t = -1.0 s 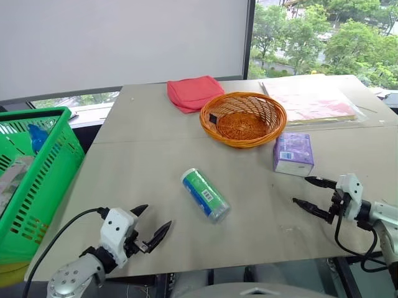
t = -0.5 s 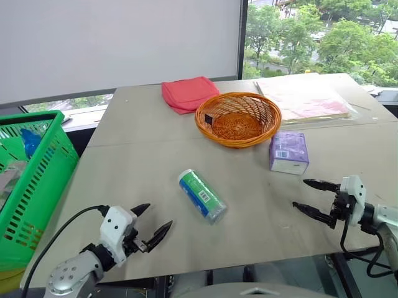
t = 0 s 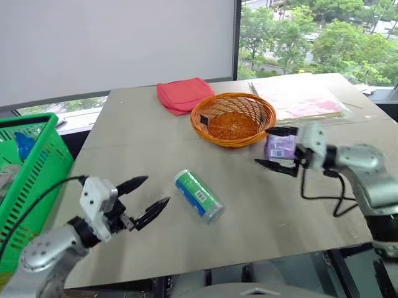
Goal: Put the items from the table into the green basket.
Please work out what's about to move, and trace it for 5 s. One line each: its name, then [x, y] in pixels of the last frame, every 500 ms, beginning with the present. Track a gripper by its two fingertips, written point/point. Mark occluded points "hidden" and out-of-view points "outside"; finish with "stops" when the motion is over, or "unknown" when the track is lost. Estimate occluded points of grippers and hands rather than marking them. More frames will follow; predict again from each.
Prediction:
orange wicker basket: [233, 120] [262, 103] [291, 87] [337, 78] [346, 110] [367, 120] [349, 111] [335, 107] [341, 110] [353, 115] [373, 127]
green and blue cylindrical pack: [199, 196] [202, 196] [205, 195] [206, 196] [198, 197] [209, 194] [198, 197] [194, 198] [198, 160] [44, 102] hidden
purple tissue pack: [284, 151] [289, 152] [294, 154] [296, 155] [282, 150] [298, 155] [282, 150] [272, 147] [277, 148] [284, 151] [300, 158]
left gripper: [149, 176]/[170, 197] [163, 156]/[186, 176] [177, 136]/[201, 155] [195, 112]/[221, 130] [208, 132]/[229, 153] [189, 172]/[193, 207] [200, 183]/[184, 209] [198, 191]/[185, 204] [194, 156]/[199, 168] [39, 107]/[53, 109] outside
right gripper: [264, 130]/[254, 160] [276, 116]/[269, 136] [288, 102]/[284, 113] [314, 96]/[313, 100] [328, 109]/[329, 124] [285, 169]/[284, 196] [284, 177]/[284, 208] [277, 174]/[279, 207] [256, 156]/[256, 190] [228, 123]/[225, 156] [224, 112]/[215, 143]

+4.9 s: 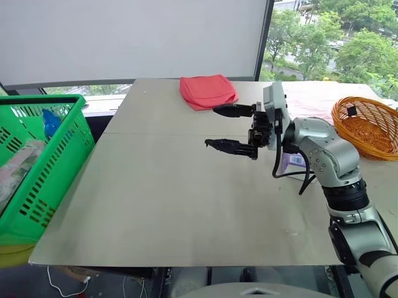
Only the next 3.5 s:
orange wicker basket: [374, 129] [366, 122] [342, 113] [319, 106] [304, 103] [313, 105] [339, 113] [365, 121]
purple tissue pack: [300, 159] [297, 156] [279, 151] [262, 145] [248, 132] [177, 120] [106, 144] [34, 168]
left gripper: outside [144, 131]/[168, 133] [216, 140]/[231, 145] [256, 142]/[266, 149] [242, 129]/[251, 144] [195, 110]/[208, 127] [163, 121]/[182, 131] [131, 131]/[156, 135]
right gripper: [212, 109]/[205, 142] [271, 125]/[258, 149] [298, 138]/[280, 159] [313, 146]/[292, 165] [303, 141]/[283, 160] [277, 136]/[262, 158] [265, 139]/[252, 161] [252, 143]/[242, 164]

